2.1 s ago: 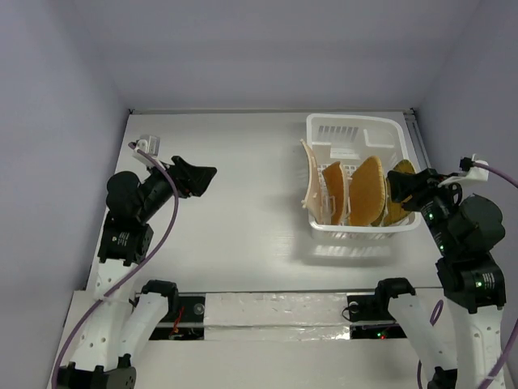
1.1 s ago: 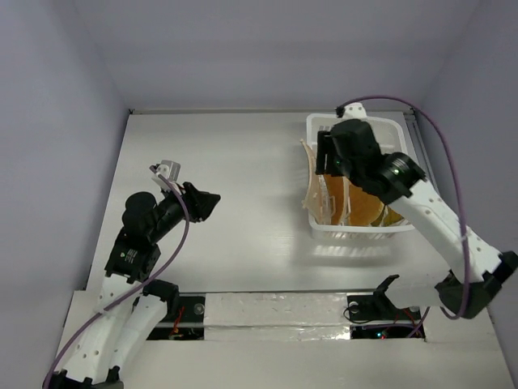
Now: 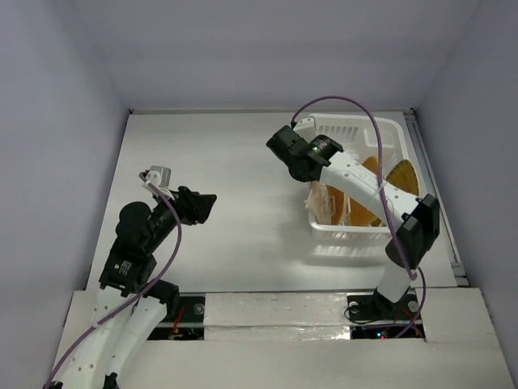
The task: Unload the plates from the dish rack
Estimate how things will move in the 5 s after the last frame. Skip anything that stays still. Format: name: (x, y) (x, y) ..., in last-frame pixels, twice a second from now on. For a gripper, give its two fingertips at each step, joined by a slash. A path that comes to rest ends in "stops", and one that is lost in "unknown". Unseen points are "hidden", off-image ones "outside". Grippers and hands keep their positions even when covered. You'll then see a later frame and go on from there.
square bamboo plate: (315, 182) (316, 175) (316, 157) (294, 150) (223, 178) (217, 191) (220, 197) (224, 201) stops
robot's left gripper: (199, 193)/(215, 195) (197, 193)/(214, 195) (185, 192)/(203, 191) (143, 188)/(163, 182) (145, 189)/(165, 183) (148, 189)/(167, 184) (150, 189)/(170, 184) stops
robot's right gripper: (315, 172)/(317, 171) (319, 163)/(321, 163) (328, 136)/(330, 136) (290, 134)/(292, 134) (233, 164)/(235, 164) (231, 177)/(236, 178) (239, 188)/(249, 190) (250, 197)/(267, 197) (309, 146)/(309, 146) (332, 188)/(355, 189) (337, 186)/(350, 185)

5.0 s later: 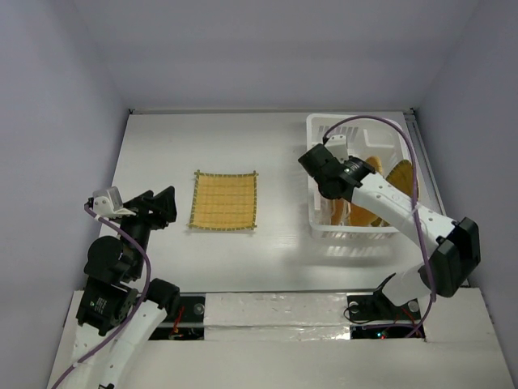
fan-shaped orange wicker plate: (335, 192) (336, 192) (330, 172) (292, 146) (217, 183) (221, 196) (223, 199) (227, 199) stops
robot's right gripper: (337, 186)/(350, 185) (347, 180)/(348, 180) (356, 158)/(357, 158) (302, 136)/(303, 136) (233, 174)/(234, 174) (239, 194)/(239, 195) (235, 195)/(241, 198) (237, 197)/(259, 202) (252, 198)/(276, 200) (330, 147)/(330, 147) (379, 173)/(396, 180)

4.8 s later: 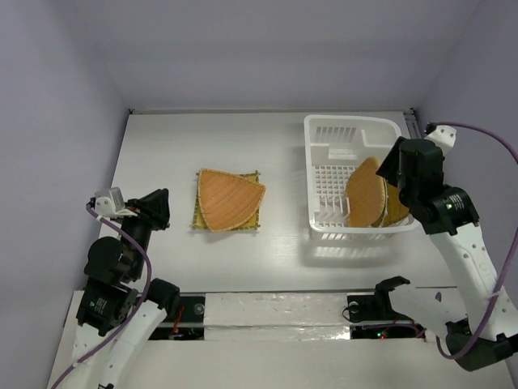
rounded-square orange wicker plate: (366, 193) (366, 192) (365, 189) (376, 169) (344, 150) (268, 165) (225, 181) (227, 201) (233, 204) stops
robot's right gripper: (386, 161)/(405, 170) (375, 183)/(383, 186) (376, 181)/(379, 182) (397, 161)/(399, 161) (373, 143)/(375, 144) (265, 158)/(266, 159) (245, 171)/(246, 172) (247, 189)/(251, 192) (248, 188)/(264, 195) (254, 180)/(262, 181) (373, 147)/(373, 147)

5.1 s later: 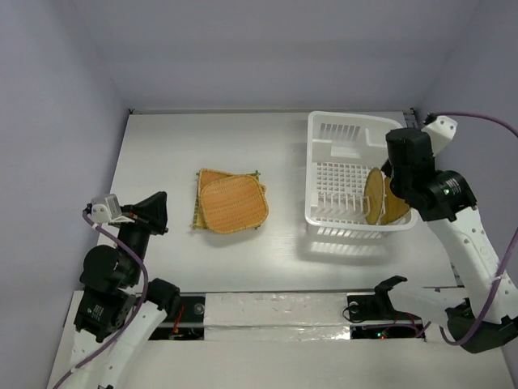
oblong green-rimmed bamboo plate: (398, 193) (398, 193) (398, 193) (398, 192) (399, 189) (410, 161) (396, 132) (244, 166) (220, 181) (225, 194) (230, 199)
robot's right gripper: (397, 159)/(397, 159) (408, 176)/(431, 184) (409, 183)/(419, 185) (405, 183)/(419, 185) (416, 183)/(419, 183) (439, 160)/(441, 160) (431, 130)/(433, 131) (267, 153)/(268, 153) (242, 176)/(244, 176) (250, 192)/(251, 192) (245, 189)/(265, 195)

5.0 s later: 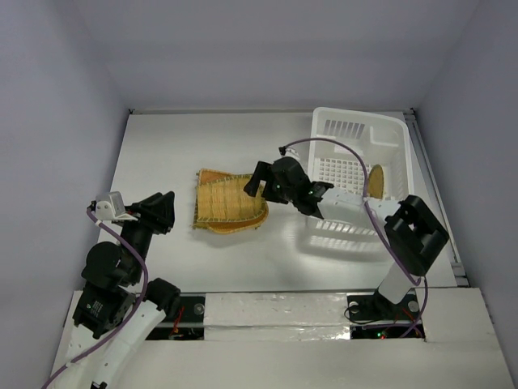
round bamboo plate: (374, 193) (374, 193) (374, 193) (374, 193) (378, 181) (358, 162) (249, 157) (226, 179) (232, 190) (236, 199) (237, 200)
robot's right gripper: (244, 188)/(265, 193) (275, 169)/(275, 169) (388, 176)/(408, 187) (381, 185)/(390, 187) (389, 183)/(390, 183) (390, 148)/(391, 149) (257, 162)/(257, 162) (244, 180)/(245, 180) (249, 192)/(250, 192) (242, 195)/(262, 201) (243, 188)/(269, 190)

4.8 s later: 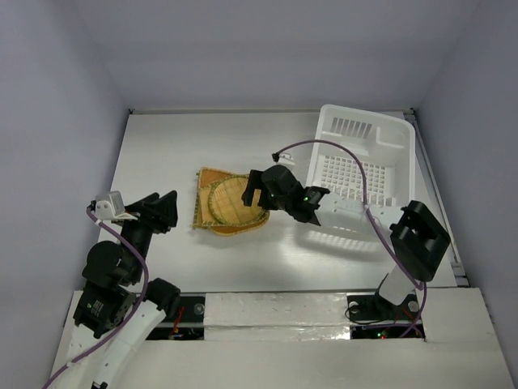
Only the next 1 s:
robot's right gripper: (244, 195)/(268, 198) (256, 174)/(258, 174) (346, 146)/(370, 155)

